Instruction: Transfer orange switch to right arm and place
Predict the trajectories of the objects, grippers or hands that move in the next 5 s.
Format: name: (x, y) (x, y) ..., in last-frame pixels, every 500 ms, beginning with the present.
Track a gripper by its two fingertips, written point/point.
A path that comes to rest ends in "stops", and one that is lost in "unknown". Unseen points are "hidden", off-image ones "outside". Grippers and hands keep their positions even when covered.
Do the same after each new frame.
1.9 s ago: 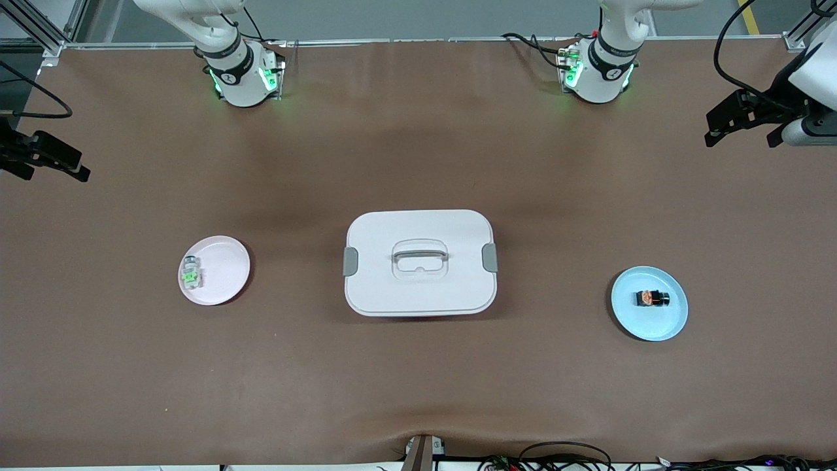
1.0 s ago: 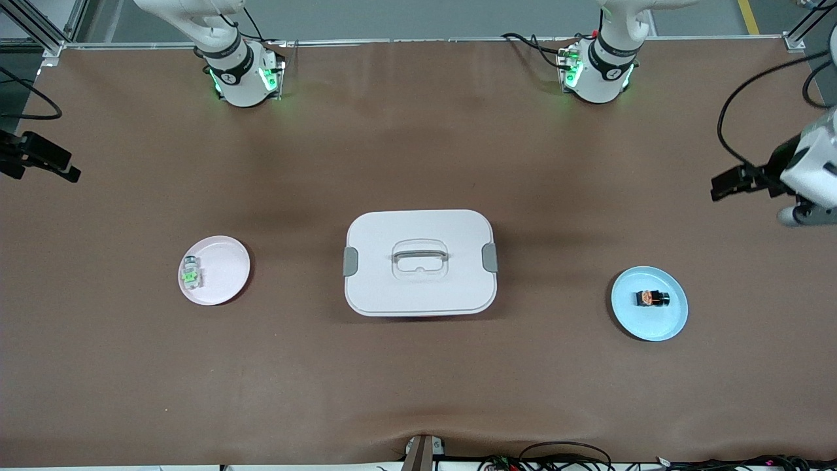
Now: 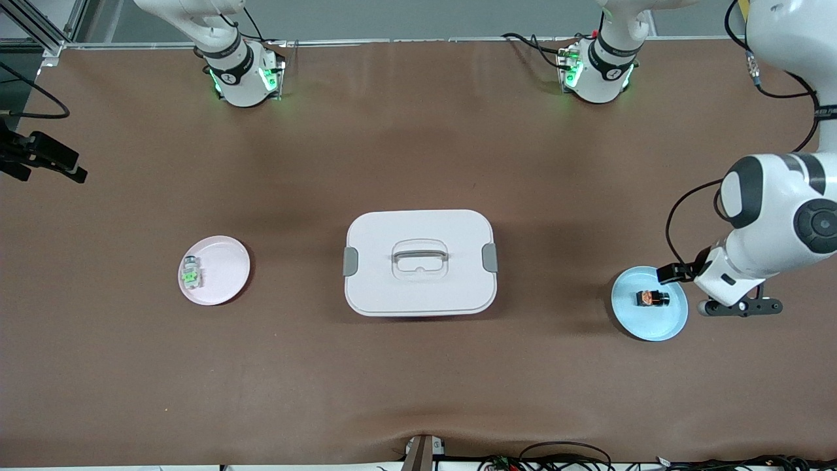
orange and black switch: (653, 298) (653, 298) (653, 298) (653, 298) (653, 298) (633, 285) (613, 271) (582, 254) (521, 230) (470, 212) (457, 213)
robot's left gripper: (663, 281)/(705, 279) (654, 295)/(692, 293) (645, 300)/(682, 298) (638, 301)/(673, 300) (639, 301)/(665, 300) (651, 305)/(679, 305) (637, 285)/(667, 281) (573, 260)/(602, 248) (516, 236)/(541, 219) (455, 212)/(478, 191) (440, 217)/(460, 193)
robot's right gripper: (30, 176)/(82, 178) (30, 176)/(83, 178) (30, 176)/(83, 178) (33, 176)/(85, 178) (33, 176)/(85, 178) (33, 176)/(85, 177) (32, 176)/(85, 177) (31, 176)/(83, 177) (25, 175)/(77, 177) (36, 171)/(84, 171) (87, 183)/(123, 184)

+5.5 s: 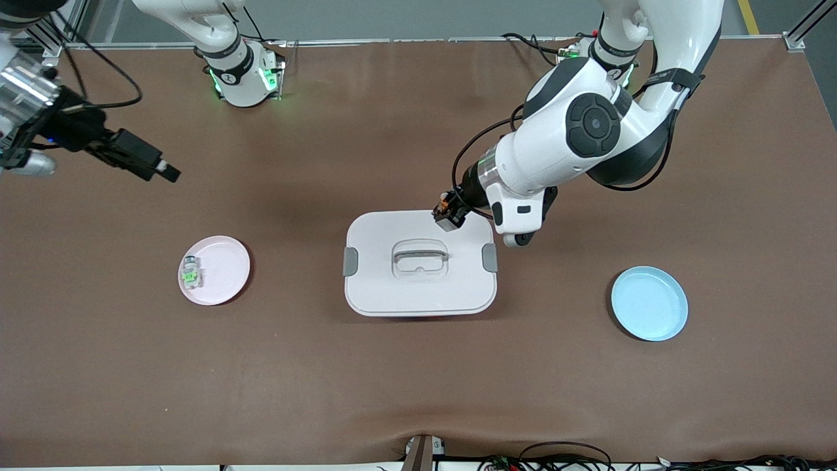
orange and black switch: (445, 213) (442, 215) (423, 205) (416, 200) (409, 194) (406, 191) (406, 192) (408, 193) (415, 195) (418, 200) (411, 207)
robot's left gripper: (439, 217)/(457, 192) (437, 221)/(454, 195) (416, 213)/(432, 186) (405, 203)/(421, 176) (399, 198)/(415, 171) (399, 198)/(416, 171) (400, 198)/(416, 171) (402, 200)/(418, 173) (401, 201)/(418, 171) (410, 201)/(432, 164) (470, 211)/(498, 178)
robot's right gripper: (151, 178)/(175, 179) (244, 165)/(265, 163) (328, 163)/(351, 158) (366, 176)/(390, 172) (384, 186)/(409, 184) (397, 188)/(419, 186) (406, 190)/(418, 188) (408, 192)/(420, 190) (411, 192)/(422, 191) (420, 193)/(430, 192) (420, 195)/(430, 194)

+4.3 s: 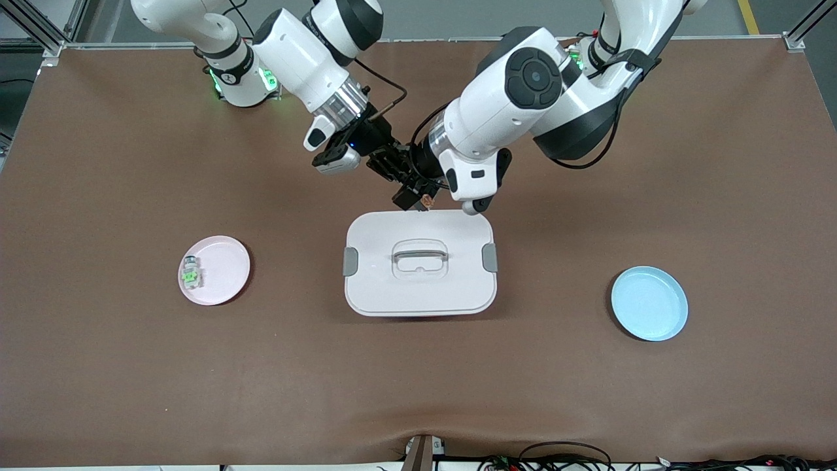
orange and black switch: (421, 198) (414, 205) (407, 212) (390, 222) (345, 237) (297, 243) (250, 248) (229, 251) (226, 253) (226, 256) (226, 260)
robot's left gripper: (398, 198)/(420, 163) (445, 207)/(470, 172) (515, 227)/(548, 198) (556, 237)/(593, 214) (607, 235)/(648, 217) (646, 229)/(691, 217) (678, 217)/(728, 211) (699, 212)/(751, 211) (708, 195)/(764, 196) (696, 172)/(751, 173) (693, 160)/(749, 161)
robot's right gripper: (419, 192)/(429, 191) (420, 194)/(430, 193) (414, 200)/(424, 199) (385, 219)/(396, 218) (341, 234)/(352, 232) (286, 239)/(299, 234) (240, 251)/(250, 240) (211, 254)/(218, 242) (220, 256)/(225, 244) (222, 258)/(226, 247) (220, 265)/(223, 254)

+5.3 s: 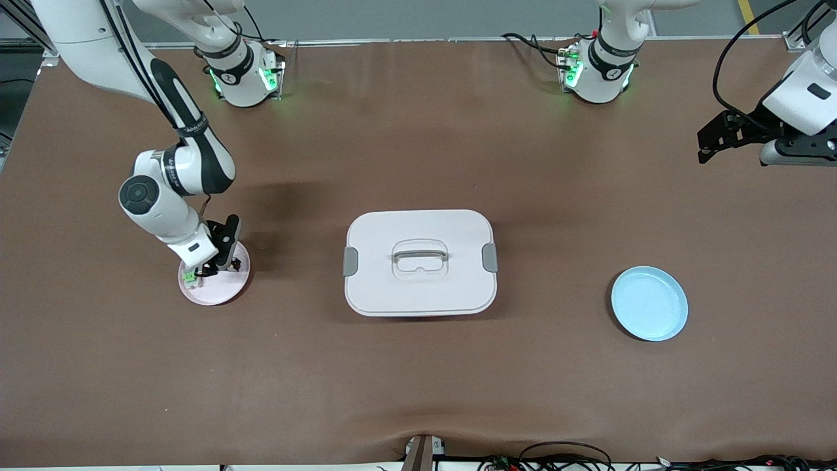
robot's right gripper: (221, 269)/(225, 257) (217, 277)/(227, 247) (214, 277)/(222, 243) (187, 275)/(198, 237) (127, 275)/(152, 238) (88, 263)/(125, 229) (31, 242)/(78, 213) (26, 226)/(77, 204) (36, 208)/(89, 201) (31, 202)/(83, 197) (35, 192)/(87, 188)

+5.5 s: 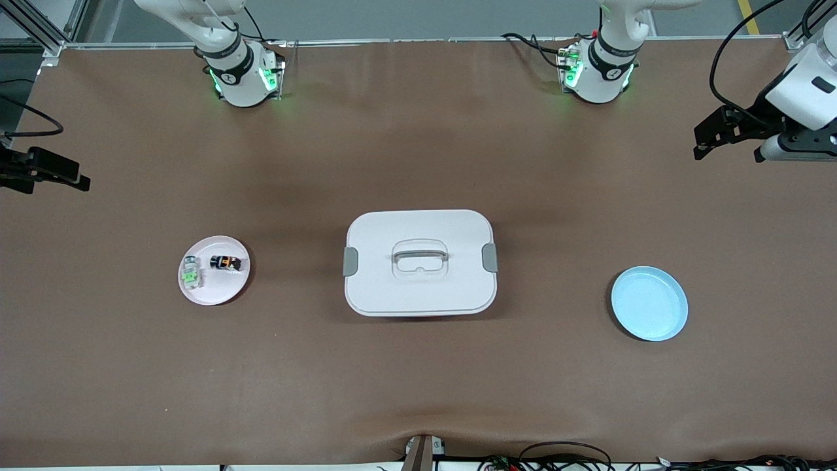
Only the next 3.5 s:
robot's right gripper: (35, 188)/(87, 185) (31, 184)/(83, 181) (29, 176)/(81, 175) (37, 170)/(88, 171) (42, 164)/(92, 164) stops

